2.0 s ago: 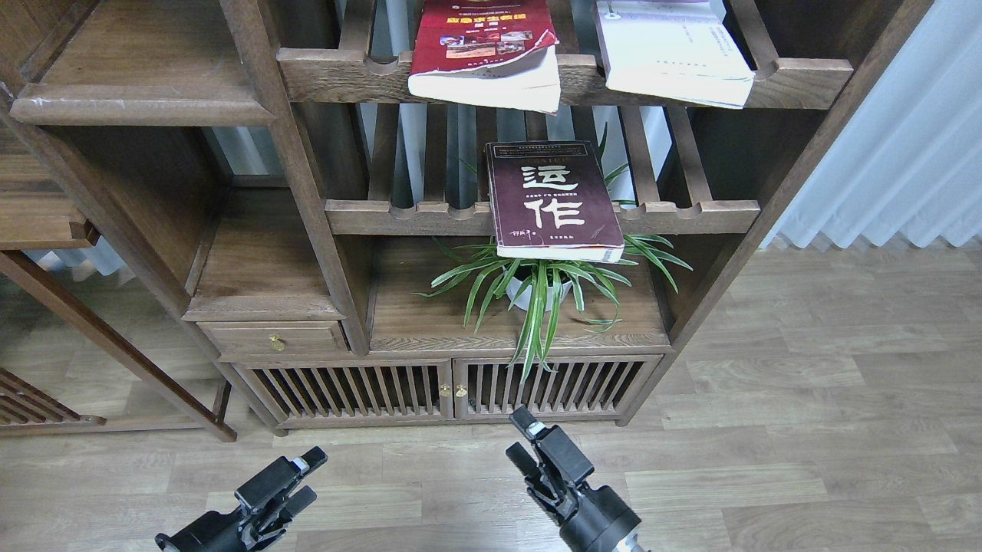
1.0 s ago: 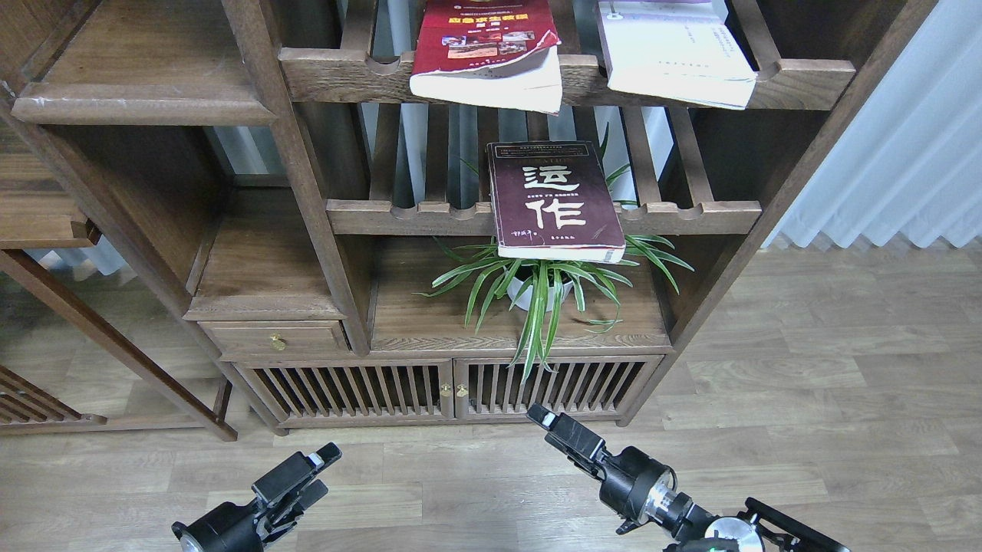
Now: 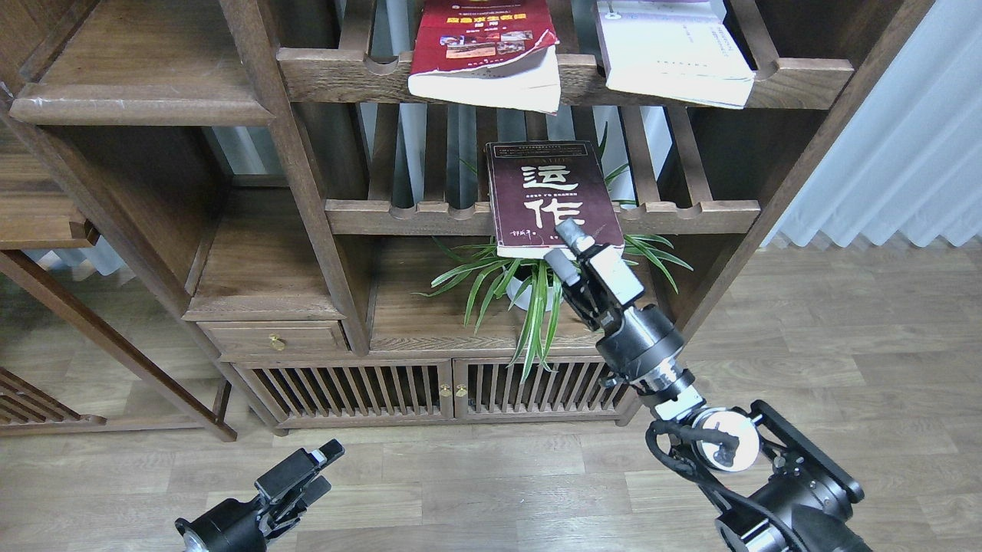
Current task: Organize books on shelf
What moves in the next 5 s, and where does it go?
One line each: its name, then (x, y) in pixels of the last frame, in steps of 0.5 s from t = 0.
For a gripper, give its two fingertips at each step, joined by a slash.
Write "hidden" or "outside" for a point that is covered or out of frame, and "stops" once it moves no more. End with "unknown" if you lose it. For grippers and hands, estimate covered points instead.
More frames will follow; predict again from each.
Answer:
white book: (671, 41) (671, 41) (671, 41) (672, 38) (680, 44) (710, 94) (746, 230) (689, 347) (589, 395) (500, 439) (489, 455)
robot's left gripper: (326, 439)/(368, 491) (321, 437)/(362, 489) (318, 432)/(360, 484) (312, 426)/(355, 477) (308, 422)/(351, 472) (309, 422)/(352, 472) (318, 421)/(361, 471) (348, 412)/(393, 461) (393, 409)/(441, 454) (454, 423)/(500, 471) (485, 444)/(496, 457)
robot's right gripper: (580, 226)/(520, 268) (654, 128)/(582, 161) (690, 80)/(615, 107) (685, 58)/(663, 64) (672, 64)/(669, 65) (738, 132)/(734, 132) (757, 275)/(754, 275) (698, 392)/(695, 392) (586, 438)/(583, 440) (522, 470)/(518, 472) (507, 480)/(503, 483)

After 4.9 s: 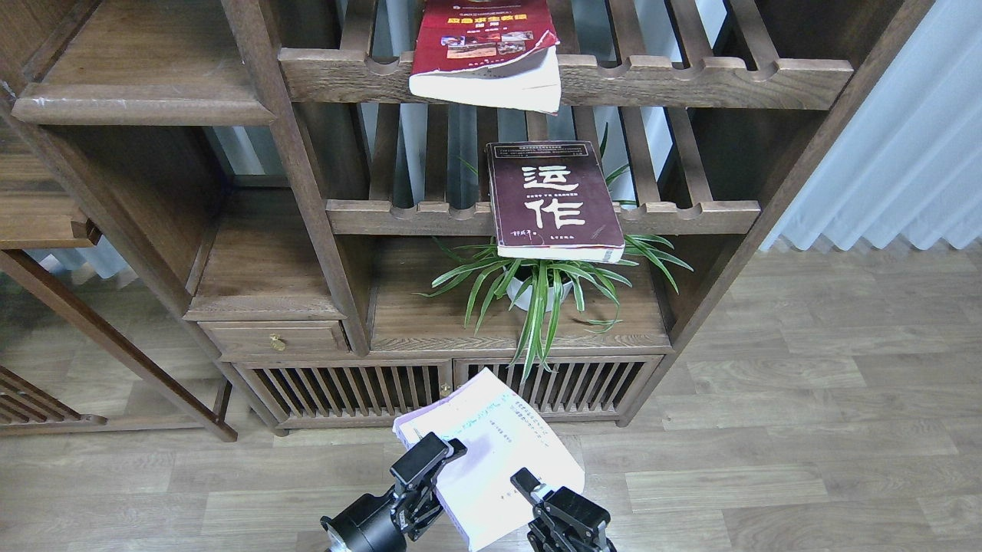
white book: (488, 455) (493, 455) (457, 441) (283, 361) (95, 163) (29, 29) hidden hidden hidden (143, 3) (149, 19)
robot's left gripper: (479, 440)/(497, 459) (494, 442)/(497, 445) (459, 422)/(462, 424) (282, 337)/(285, 340) (46, 125)/(53, 130) outside outside outside outside outside outside
robot's right gripper: (507, 480)/(504, 483) (508, 480)/(504, 483) (545, 464)/(491, 509) (548, 463)/(496, 507) (547, 463)/(496, 507) (548, 464)/(496, 507) (549, 465)/(498, 508) (549, 466)/(497, 508) (552, 467)/(500, 509) stops

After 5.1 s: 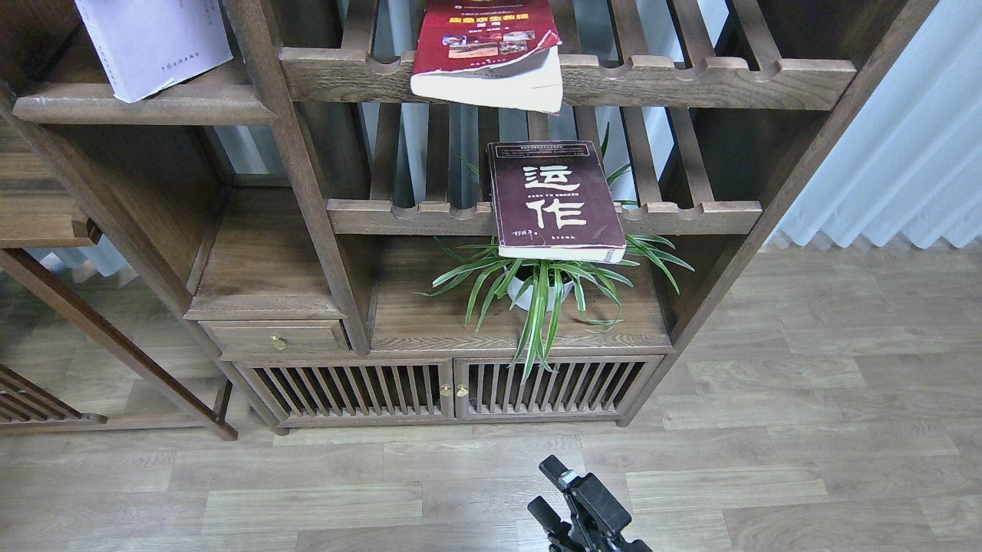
white book: (150, 23) (140, 26) (132, 28) (118, 33) (133, 52) stops
robot's left gripper: outside outside outside outside outside (54, 17)/(100, 89) (96, 112)/(135, 180) (97, 201)/(142, 264) (76, 260)/(129, 316) (68, 277)/(123, 332) (47, 294)/(105, 347)
robot's right gripper: (559, 464)/(507, 505) (558, 463)/(506, 504) (556, 463)/(504, 504) (555, 460)/(502, 502) (570, 420)/(515, 453) (571, 327)/(510, 365) (563, 228)/(492, 272) (526, 162)/(460, 208) (515, 108)/(448, 158) (510, 66)/(447, 115) (508, 57)/(490, 70)

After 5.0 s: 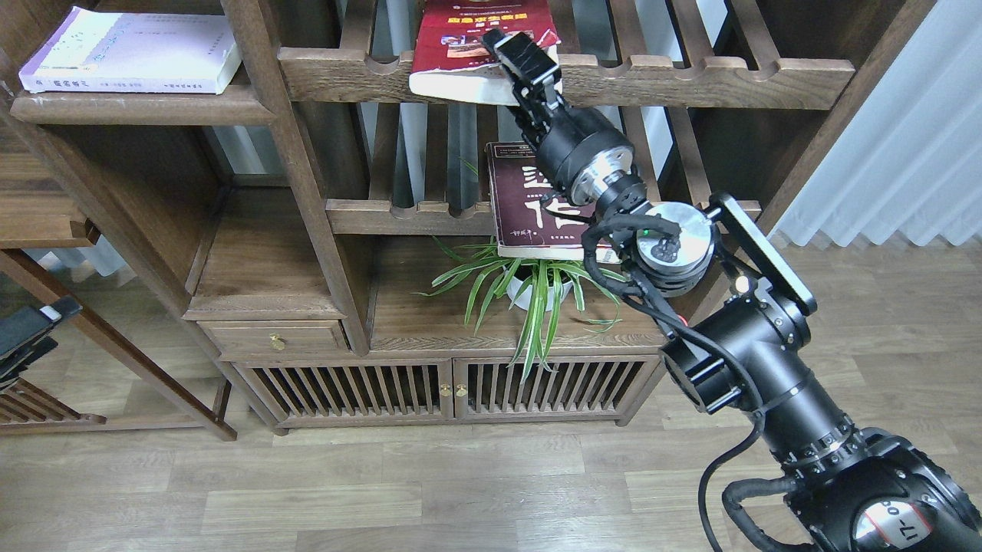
bright red book: (485, 40) (471, 38) (559, 94) (646, 149) (727, 241) (687, 330) (616, 392) (556, 440) (511, 463) (506, 471) (504, 463)
robot's left gripper: (44, 295)/(103, 348) (54, 305)/(117, 353) (142, 331)/(199, 371) (175, 344)/(229, 384) (195, 347)/(247, 388) (291, 377)/(337, 420) (397, 421)/(441, 468) (444, 428)/(487, 473) (458, 439)/(490, 469) (488, 458)/(495, 466) (492, 454)/(496, 459)
robot's right gripper: (508, 56)/(494, 66) (494, 62)/(491, 65) (515, 99)/(511, 101) (652, 175)/(648, 176) (743, 265)/(739, 265) (707, 363)/(704, 364) (639, 416)/(633, 418) (578, 459)/(575, 461) (541, 478)/(537, 481) (535, 483)/(531, 486) (563, 464)/(511, 510)

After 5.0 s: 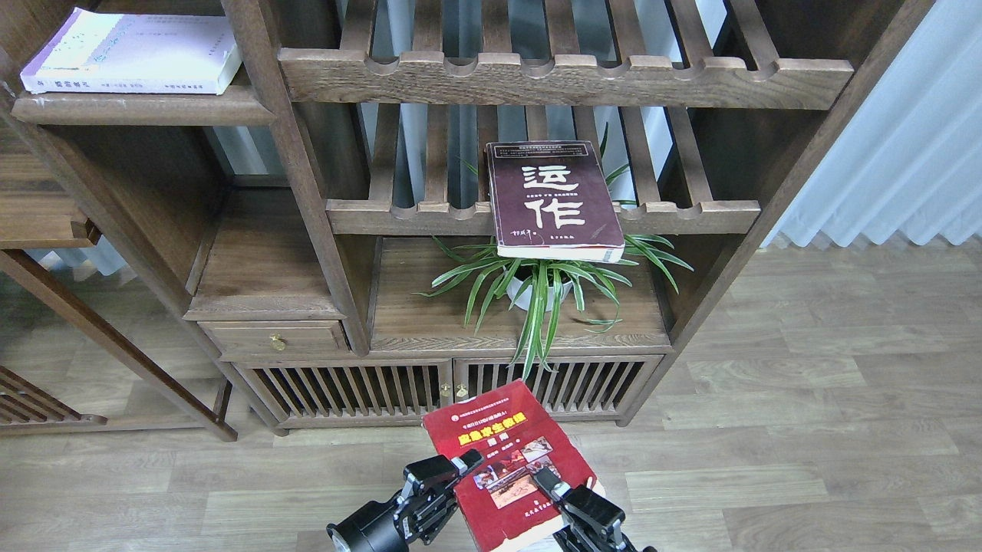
bright red book: (509, 466) (389, 380) (263, 293) (108, 172) (23, 16) hidden hidden hidden (150, 18) (145, 20) (130, 2)
robot's left gripper: (492, 456)/(496, 461) (399, 369)/(404, 373) (247, 284)/(253, 289) (61, 141)/(69, 149) outside outside outside outside outside outside outside
robot's right gripper: (563, 465)/(511, 510) (557, 454)/(506, 500) (553, 451)/(502, 498) (554, 451)/(503, 498) (554, 451)/(503, 498) (558, 448)/(506, 494) (557, 443)/(505, 489) (559, 442)/(507, 488) (559, 442)/(507, 488) (559, 442)/(508, 488) (548, 424)/(496, 470)

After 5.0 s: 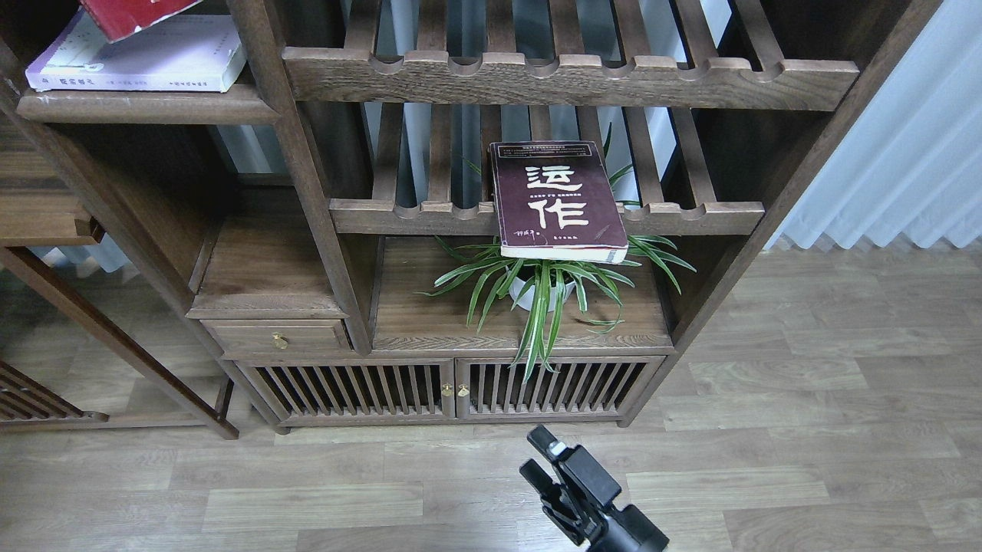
bright red book: (130, 2) hidden hidden hidden hidden (186, 4) (188, 12) stops
robot's right gripper: (549, 425)/(496, 471) (543, 383)/(490, 427) (579, 372)/(525, 409) (606, 364)/(553, 398) (610, 365)/(556, 397) (626, 362)/(573, 391) (637, 360)/(584, 387) (637, 359)/(584, 387) (634, 358)/(581, 386) (632, 353)/(579, 382) (627, 349)/(574, 379)

